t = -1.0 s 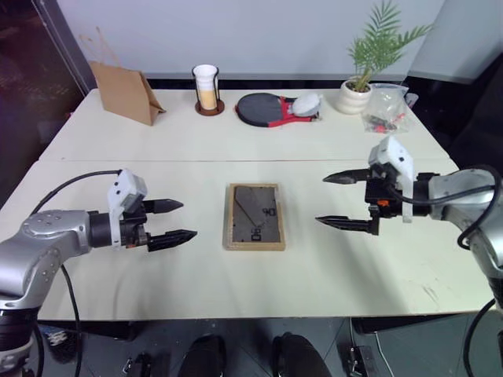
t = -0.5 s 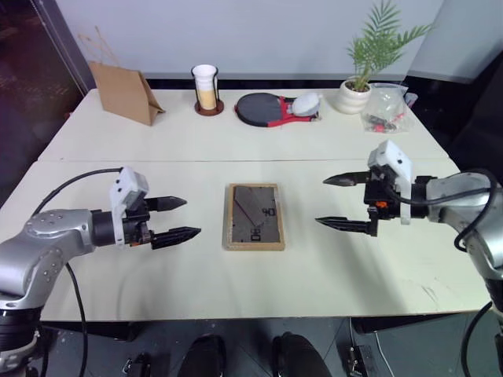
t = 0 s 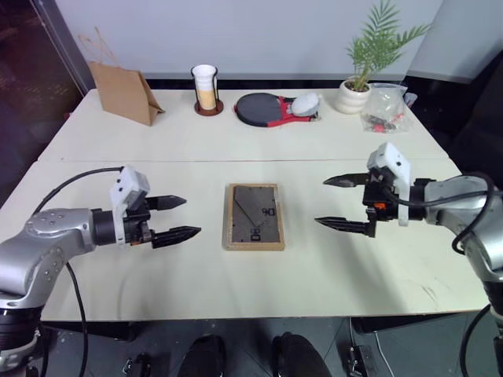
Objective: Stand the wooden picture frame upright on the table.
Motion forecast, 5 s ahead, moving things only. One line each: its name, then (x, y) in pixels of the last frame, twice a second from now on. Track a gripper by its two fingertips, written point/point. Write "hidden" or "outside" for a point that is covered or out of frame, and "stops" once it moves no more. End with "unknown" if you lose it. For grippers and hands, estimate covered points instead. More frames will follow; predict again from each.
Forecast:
wooden picture frame: (255, 217) (255, 217) (254, 217) (252, 223) (250, 227) (248, 231) (244, 224) (240, 218) (236, 200) (247, 199) (247, 198)
left gripper: (201, 229)/(187, 200) (209, 214)/(205, 209) (223, 216)/(221, 216) (220, 229)/(215, 224) (211, 241)/(202, 231) (216, 247)/(202, 234) (223, 241)/(213, 235) (230, 234)/(224, 235) (231, 218)/(228, 223) (241, 219)/(237, 224) (241, 217)/(238, 223)
right gripper: (314, 219)/(322, 182) (305, 200)/(308, 194) (283, 208)/(286, 209) (282, 211)/(284, 212) (289, 212)/(292, 213) (294, 215)/(296, 215) (284, 225)/(287, 225) (275, 235)/(277, 235) (286, 196)/(291, 190) (244, 187)/(258, 161) (246, 196)/(259, 166)

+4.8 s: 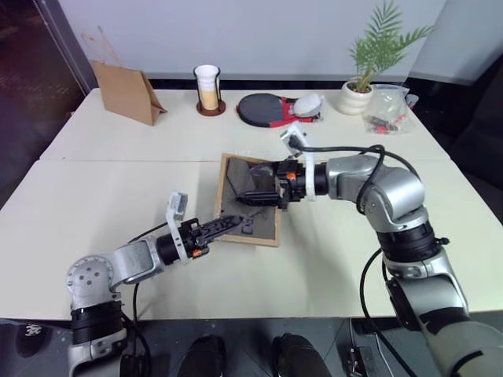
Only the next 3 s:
wooden picture frame: (248, 199) (244, 196) (245, 194) (244, 193) (242, 189) (245, 189) (248, 195)
left gripper: (243, 218)/(239, 224) (239, 214)/(236, 220) (241, 212)/(237, 219) (239, 212)/(235, 218) (229, 211)/(222, 212) (210, 217)/(198, 205) (196, 221)/(179, 197)
right gripper: (235, 198)/(248, 170) (261, 193)/(275, 161) (274, 190)/(279, 158) (265, 180)/(261, 161) (253, 176)/(249, 169) (254, 199)/(254, 193) (255, 222)/(258, 217)

